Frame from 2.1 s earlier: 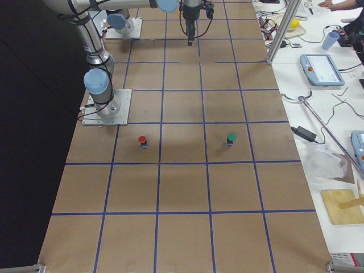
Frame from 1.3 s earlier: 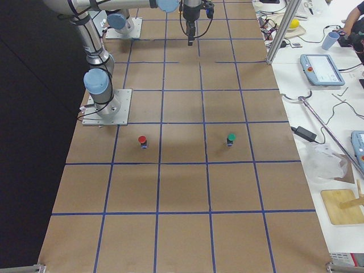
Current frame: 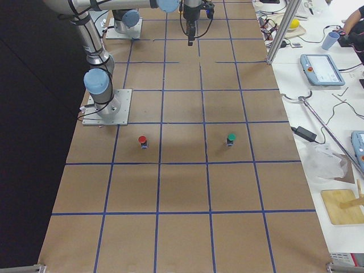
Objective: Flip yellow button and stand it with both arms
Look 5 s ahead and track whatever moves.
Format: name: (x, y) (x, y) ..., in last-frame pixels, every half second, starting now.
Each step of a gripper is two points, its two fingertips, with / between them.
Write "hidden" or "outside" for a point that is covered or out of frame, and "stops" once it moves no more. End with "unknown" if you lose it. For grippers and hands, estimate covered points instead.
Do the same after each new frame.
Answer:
robot's left gripper: outside outside/(182, 1) (183, 3)/(183, 7) (183, 4)/(183, 9) (182, 6)/(181, 9) (182, 6)/(181, 8) (186, 6)/(185, 8) (189, 11)/(188, 10) (191, 10)/(191, 5) (190, 8)/(190, 1) (186, 10)/(185, 2)
robot's right gripper: (189, 35)/(190, 46) (189, 35)/(190, 45) (189, 35)/(190, 45) (189, 35)/(190, 45) (189, 35)/(190, 45) (189, 35)/(190, 46) (189, 35)/(190, 46) (188, 35)/(190, 46) (191, 36)/(192, 48) (194, 37)/(190, 52) (198, 15)/(189, 33)

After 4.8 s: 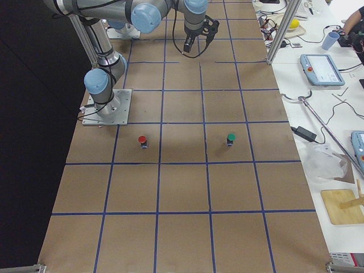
robot's left gripper: (188, 9)/(188, 1) (185, 10)/(184, 3) (184, 10)/(184, 3) (183, 9)/(183, 2) (183, 9)/(183, 1) (183, 9)/(183, 1) (183, 9)/(183, 1) (183, 8)/outside (183, 11)/outside (185, 13)/outside (187, 15)/(188, 7)
robot's right gripper: (196, 32)/(189, 49) (201, 5)/(190, 23) (195, 4)/(185, 21) (189, 5)/(179, 21) (188, 2)/(179, 18) (187, 3)/(179, 16) (185, 2)/(178, 13) (184, 4)/(180, 11) (184, 4)/(180, 11) (182, 17)/(179, 24) (179, 47)/(178, 54)

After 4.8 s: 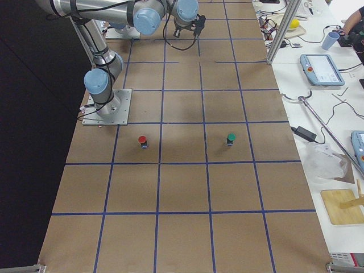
yellow push button: hidden hidden hidden (184, 97) (185, 108) (185, 118) (185, 126) (185, 133) (185, 139) stops
robot's left gripper: (186, 14)/(187, 2) (189, 13)/(190, 11) (192, 3)/(193, 7) outside/(194, 1) outside/(195, 0) outside outside stops
robot's right gripper: (180, 30)/(178, 37) (182, 62)/(183, 68) (184, 82)/(188, 87) (179, 101)/(185, 105) (180, 110)/(187, 111) (183, 119)/(190, 117) (183, 127)/(190, 124) (183, 136)/(188, 131) (182, 139)/(187, 134) (180, 140)/(186, 133) (182, 140)/(195, 128)

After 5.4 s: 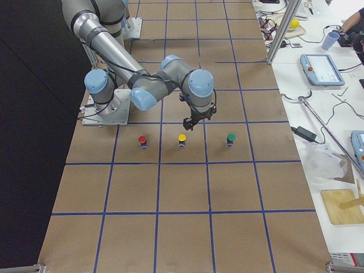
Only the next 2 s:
robot's right gripper: (192, 126)/(209, 117) (198, 88)/(218, 84) (200, 51)/(218, 54) (199, 32)/(211, 41) (198, 28)/(204, 39)

